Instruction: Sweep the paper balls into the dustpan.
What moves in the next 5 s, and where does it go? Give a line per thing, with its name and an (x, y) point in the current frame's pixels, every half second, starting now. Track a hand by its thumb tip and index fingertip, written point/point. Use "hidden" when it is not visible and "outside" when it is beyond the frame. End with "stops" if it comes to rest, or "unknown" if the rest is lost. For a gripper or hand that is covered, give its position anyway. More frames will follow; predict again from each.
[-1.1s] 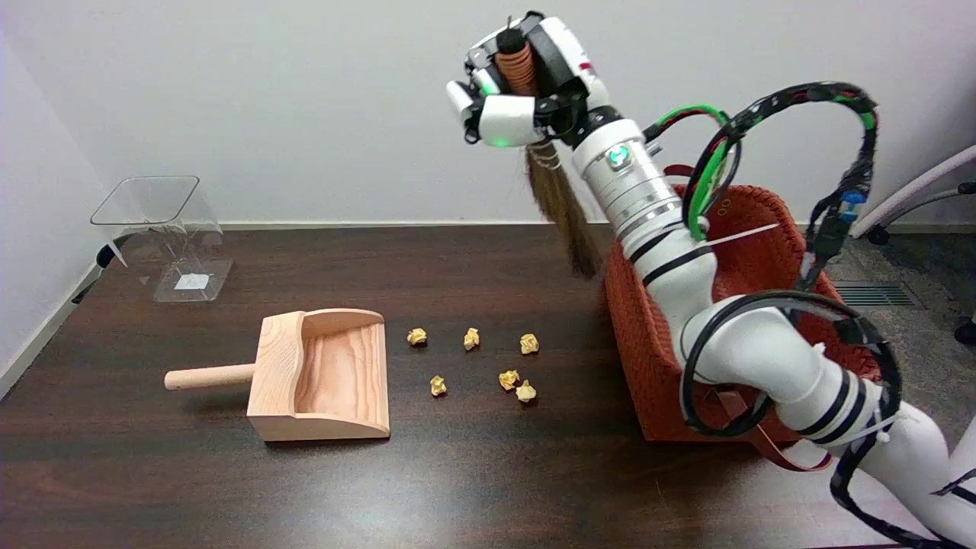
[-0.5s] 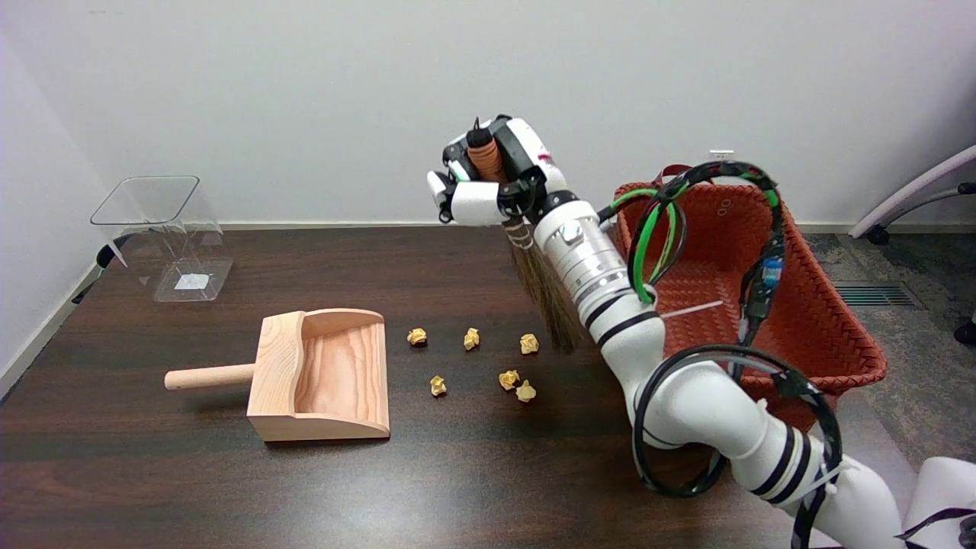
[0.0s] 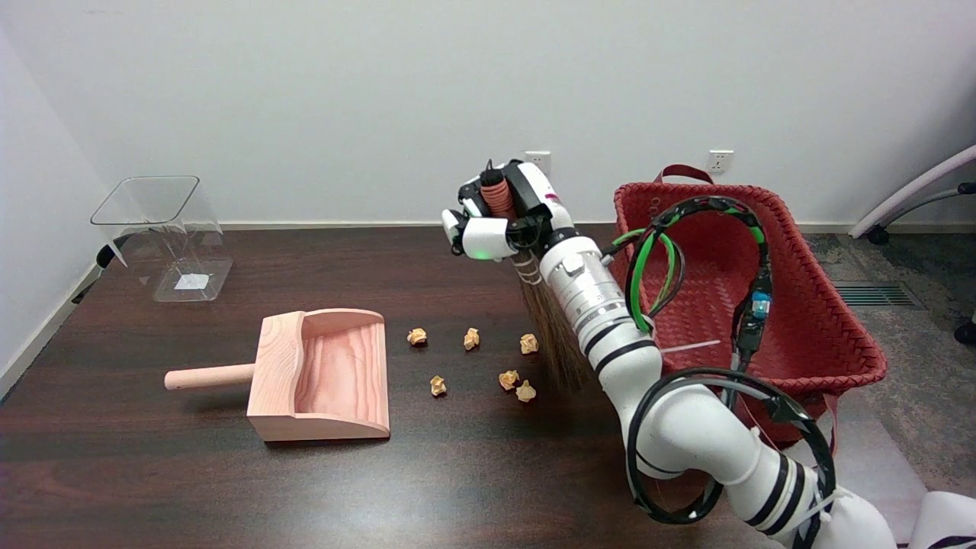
brown straw hand broom: (531, 281) (544, 296) (540, 315) (511, 323) (467, 324) (419, 324) (373, 319) (360, 295) (346, 272) (336, 251) (360, 263)
yellow paper ball: (529, 345) (529, 345) (529, 345) (528, 346) hidden hidden hidden hidden hidden (300, 386) (300, 386)
yellow paper ball: (438, 386) (438, 386) (438, 386) (438, 386) (438, 386) (438, 386) hidden hidden hidden (303, 403) (303, 403)
yellow paper ball: (508, 380) (508, 380) (508, 380) (505, 380) (497, 381) hidden hidden hidden hidden (316, 404) (316, 404)
yellow paper ball: (526, 392) (526, 392) (526, 392) (526, 395) hidden hidden hidden hidden hidden (332, 409) (332, 409)
white robot hand: (447, 214)/(470, 203) (464, 226)/(485, 216) (462, 241)/(484, 232) (438, 247)/(461, 239) (395, 246)/(418, 239) (343, 245)/(368, 237) (293, 240)/(319, 232) (270, 220)/(296, 211) (247, 200)/(273, 190) (228, 183)/(254, 172) (260, 201)/(284, 189)

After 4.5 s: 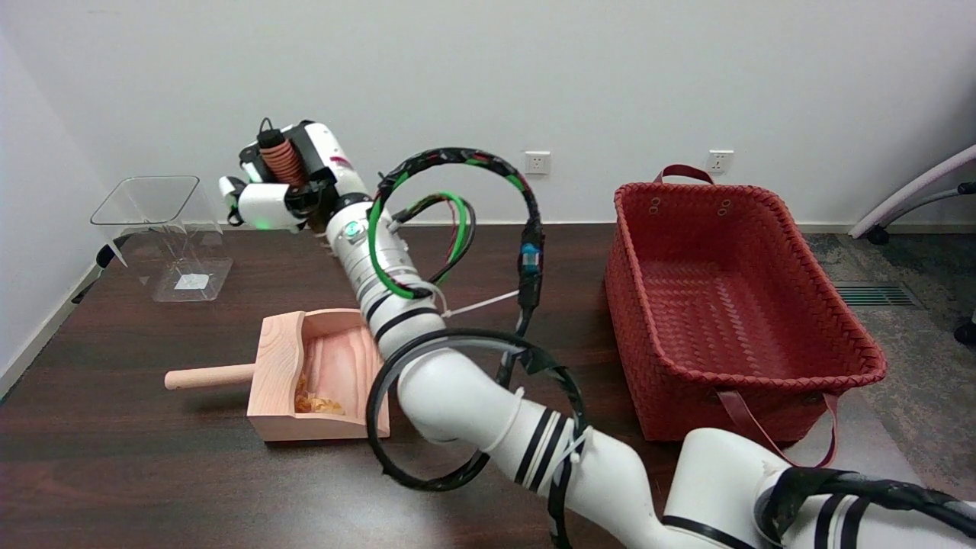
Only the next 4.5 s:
brown straw hand broom: (334, 250) (359, 262) (383, 274) (391, 289) (374, 310) (349, 326) (349, 303) (349, 281) (358, 243) (377, 195)
yellow paper ball: hidden hidden hidden (390, 326) hidden hidden hidden hidden (346, 342) (346, 342)
yellow paper ball: hidden hidden hidden (387, 334) hidden hidden hidden hidden (310, 377) (310, 377)
white robot hand: (226, 181)/(252, 171) (258, 200)/(282, 188) (290, 219)/(313, 205) (302, 235)/(324, 220) (282, 247)/(308, 232) (259, 244)/(290, 230) (258, 222)/(289, 208) (257, 199)/(287, 186) (261, 167)/(291, 153) (270, 130)/(300, 114)

